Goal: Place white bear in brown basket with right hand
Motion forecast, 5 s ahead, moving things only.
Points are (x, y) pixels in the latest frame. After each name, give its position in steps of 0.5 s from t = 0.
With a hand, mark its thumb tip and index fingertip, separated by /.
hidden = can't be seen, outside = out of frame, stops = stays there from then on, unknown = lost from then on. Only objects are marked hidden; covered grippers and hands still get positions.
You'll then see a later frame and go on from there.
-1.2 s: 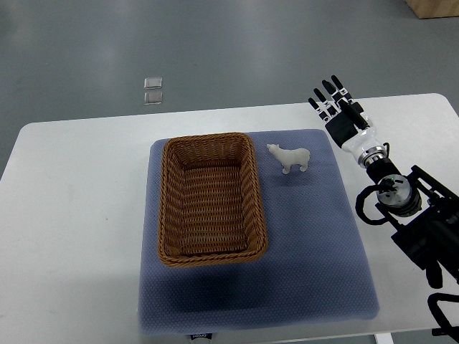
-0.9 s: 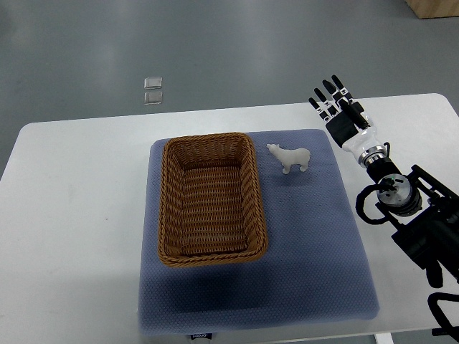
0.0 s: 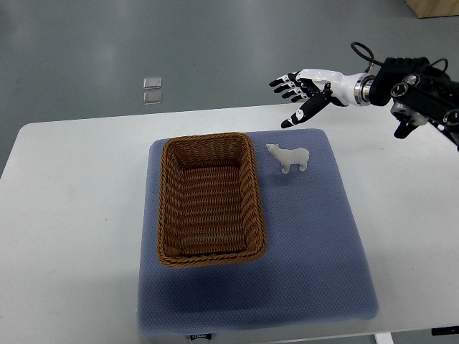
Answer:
white toy bear: (290, 158) (290, 158) (290, 158) (290, 158) (271, 146) (238, 126) (206, 106) (191, 151) (207, 167) (217, 171) (216, 173)
right robot hand: (283, 126)/(270, 85) (286, 138)/(262, 102) (284, 162)/(262, 127) (287, 170)/(271, 141) (270, 159)/(255, 133) (238, 140)/(223, 111) (206, 121)/(191, 90) (190, 162)/(177, 136) (205, 179)/(194, 154) (214, 183)/(205, 158) (200, 173)/(186, 141)

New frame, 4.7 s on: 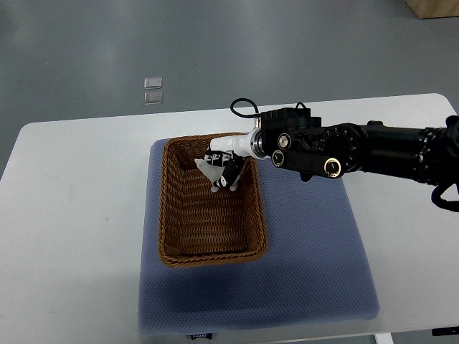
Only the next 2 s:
right robot hand: (215, 186)/(207, 161) (189, 164)/(171, 128) (187, 105)/(177, 61) (272, 70)/(264, 32) (344, 79)/(324, 50)

